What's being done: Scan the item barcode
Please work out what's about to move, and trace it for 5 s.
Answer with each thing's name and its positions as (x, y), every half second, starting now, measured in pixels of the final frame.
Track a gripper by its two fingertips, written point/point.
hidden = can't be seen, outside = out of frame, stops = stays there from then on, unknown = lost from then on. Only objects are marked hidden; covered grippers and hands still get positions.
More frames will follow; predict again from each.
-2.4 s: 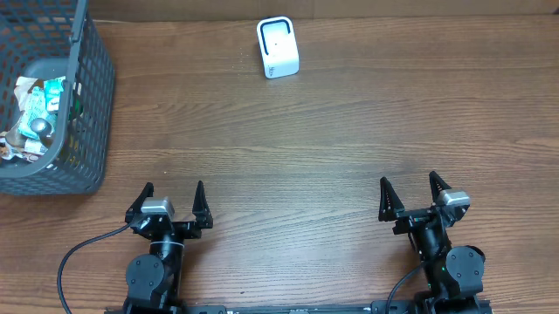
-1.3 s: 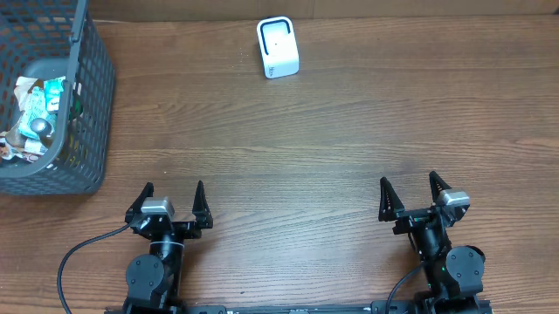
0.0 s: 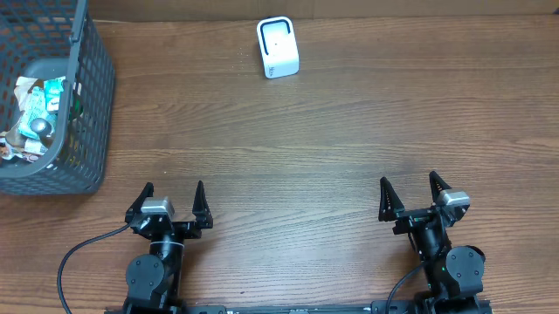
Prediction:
robot's left gripper: (153, 184)/(199, 182) (153, 184)/(199, 182) (153, 184)/(199, 182) (143, 180)/(189, 175) (87, 182)/(153, 186) (52, 135)/(136, 139) (96, 49)/(169, 61) (90, 43)/(156, 51) outside/(28, 77) outside/(36, 104) (25, 140)/(61, 120)

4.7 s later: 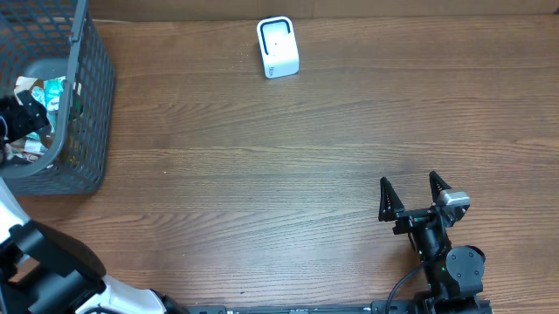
yellow bottle with silver cap: (52, 140) (52, 140) (52, 140) (54, 134) (3, 75) (58, 52) (143, 82) (219, 100) (279, 112) hidden (332, 125)
robot's left gripper: (7, 133)/(46, 112) (36, 138)/(70, 121) (52, 139)/(71, 129) (50, 133)/(63, 126) outside (22, 54)/(37, 42) (117, 76)/(134, 68) (205, 85)/(220, 81) (266, 92)/(282, 90) (302, 100)/(318, 97) (318, 114)/(332, 112)

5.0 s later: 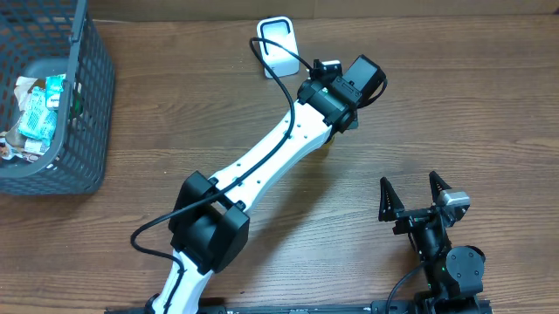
robot's left gripper: (318, 114)/(332, 112) (324, 112)/(338, 110) (326, 112)/(340, 110) (326, 118)/(340, 117) (313, 115)/(355, 113) (287, 62)/(336, 62) (219, 60)/(266, 53) stops

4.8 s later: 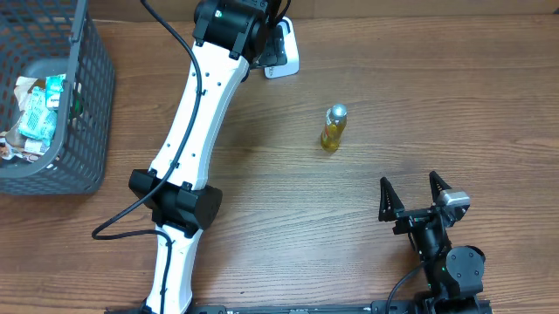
robot's left gripper: (219, 60)/(266, 53) (219, 60)/(266, 53) (219, 60)/(266, 53) (219, 60)/(266, 53) (219, 60)/(266, 53) (219, 60)/(266, 53) (205, 52)/(253, 46) (32, 19)/outside outside/(13, 29) outside/(40, 58) (29, 95)/(68, 78)

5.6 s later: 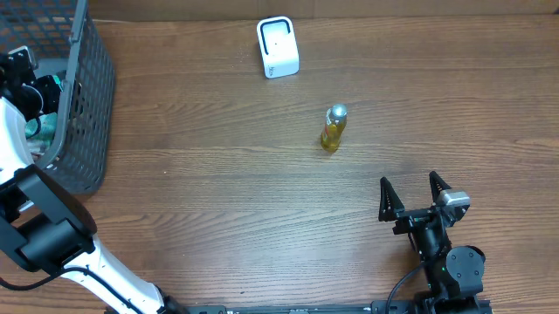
white jar with green lid: (72, 106) (72, 106) (72, 106) hidden hidden (104, 71) (191, 115) (251, 131) hidden hidden hidden
small teal tissue pack: (55, 92) (55, 92) (57, 91) (32, 63) (17, 35) (49, 34) hidden hidden hidden hidden hidden
robot's left gripper: (44, 103)/(81, 88) (57, 105)/(92, 90) (65, 109)/(88, 100) (38, 95)/(65, 87) outside/(20, 48) (86, 70)/(121, 65) (180, 108)/(210, 103) (239, 114)/(267, 111) (276, 117)/(304, 117) (280, 121)/(306, 120) (284, 117)/(311, 117)

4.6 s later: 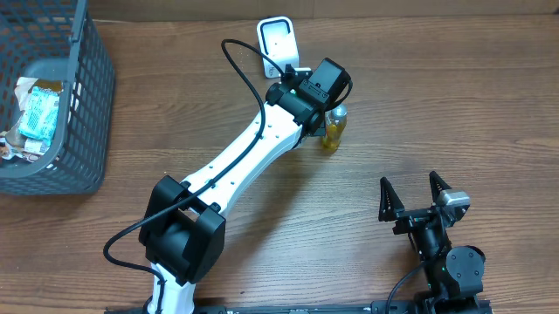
white jar with green lid: hidden (297, 133) (294, 132) (293, 140) (291, 144) (289, 146) (288, 148) stops
robot's left gripper: (280, 121)/(307, 119) (284, 117)/(311, 117) (280, 115)/(307, 115) (279, 124)/(304, 124) (278, 129)/(303, 129) (277, 130)/(303, 130) (276, 134)/(301, 134) (274, 137)/(299, 138) (269, 140)/(301, 140) (265, 140)/(305, 140) (259, 101)/(301, 101)

